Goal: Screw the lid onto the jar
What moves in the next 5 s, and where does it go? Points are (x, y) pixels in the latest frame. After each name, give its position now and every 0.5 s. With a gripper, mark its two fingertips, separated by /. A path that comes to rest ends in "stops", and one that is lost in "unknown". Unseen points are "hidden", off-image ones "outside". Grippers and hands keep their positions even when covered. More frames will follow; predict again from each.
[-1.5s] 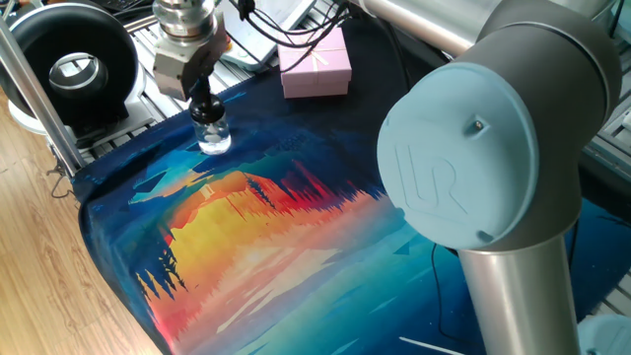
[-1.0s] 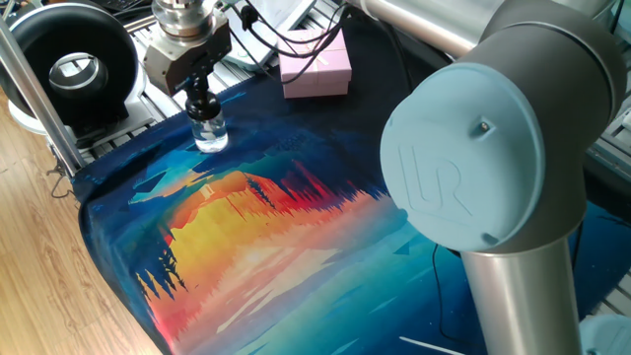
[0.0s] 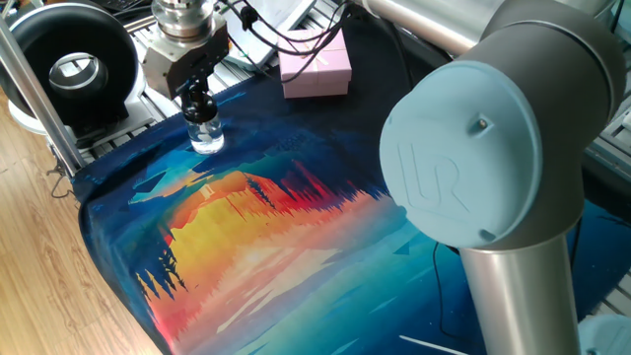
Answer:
gripper: (189, 103)/(205, 90) (189, 102)/(205, 78) (188, 105)/(194, 88) (188, 104)/(190, 95) (191, 101)/(192, 92) (193, 100)/(194, 92) (195, 96)/(196, 93) stops

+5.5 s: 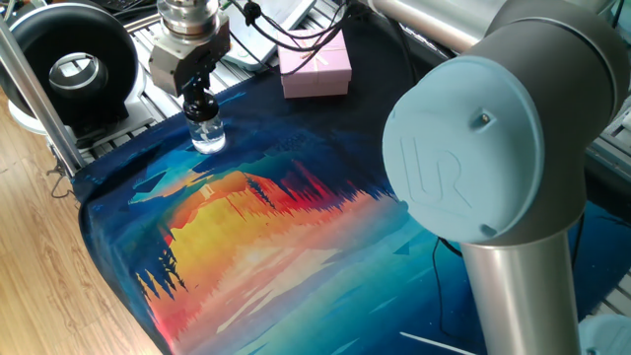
gripper: (191, 101)/(206, 88) (189, 104)/(200, 89) (185, 104)/(191, 87) (192, 104)/(194, 87) (194, 102)/(195, 93) (196, 96)/(197, 93) (199, 94)/(200, 91) (200, 93)/(202, 91) (197, 96)/(203, 90) (196, 101)/(209, 87) (191, 97)/(203, 81)

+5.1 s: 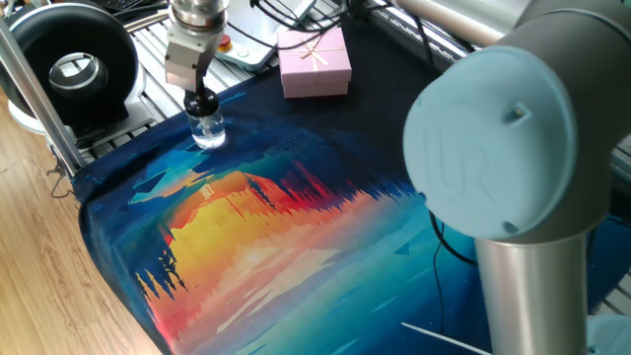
gripper: (191, 93)/(200, 78) (192, 91)/(197, 74) (193, 97)/(197, 79) (197, 97)/(199, 89) stops

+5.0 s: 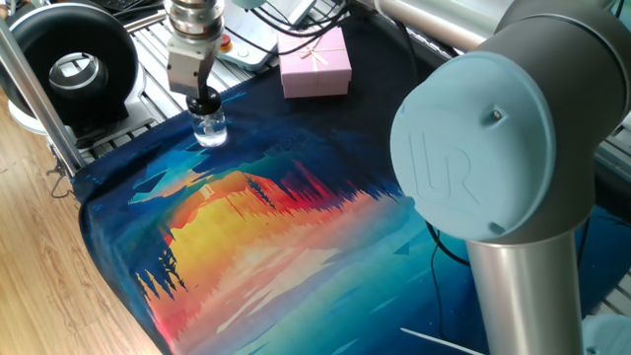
clear glass jar: (209, 125) (208, 126) (207, 126) (208, 125) (209, 124) (209, 124) (211, 127) (214, 132) (218, 136) (223, 139) (226, 142)
black dropper lid: (203, 98) (202, 98) (201, 98) (202, 98) (203, 97) (203, 96) (206, 99) (209, 103) (212, 108) (217, 111) (220, 115)
gripper: (200, 91)/(201, 88) (199, 90)/(201, 88) (195, 92)/(202, 86) (197, 93)/(204, 86) (197, 91)/(204, 85) (197, 91)/(204, 84) (199, 92)/(206, 85) (202, 97)/(209, 90) (205, 101)/(213, 93) (211, 104)/(218, 97) (214, 106)/(221, 99)

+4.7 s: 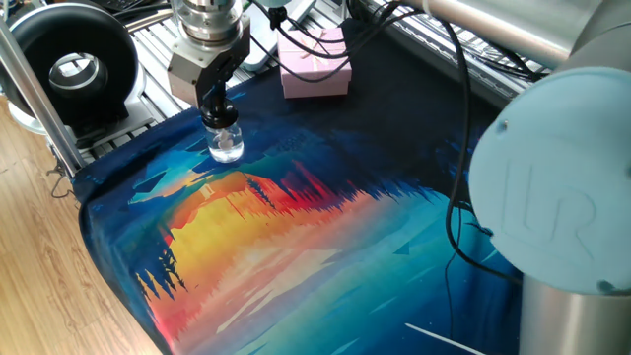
clear glass jar: (225, 140) (226, 144) (228, 148) (228, 152) (227, 155) (226, 156) stops
black dropper lid: (219, 112) (221, 116) (223, 120) (222, 124) (221, 127) (221, 129) stops
gripper: (212, 105)/(220, 98) (214, 108)/(222, 101) (216, 113)/(224, 105) (215, 116)/(223, 108) (214, 119)/(222, 111) (213, 120)/(222, 112) (213, 122)/(221, 114) (212, 124)/(221, 116) stops

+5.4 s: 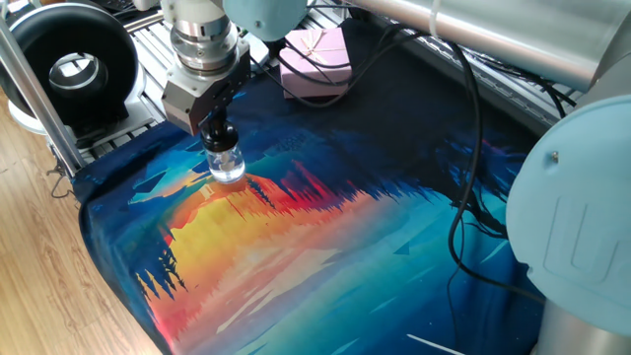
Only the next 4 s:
gripper: (212, 128)/(221, 120) (212, 130)/(220, 122) (212, 132)/(220, 124) (211, 136)/(219, 128) (209, 143)/(222, 127) (205, 144)/(221, 119) (203, 132)/(217, 107) (198, 121)/(214, 97) (202, 102)/(214, 86)

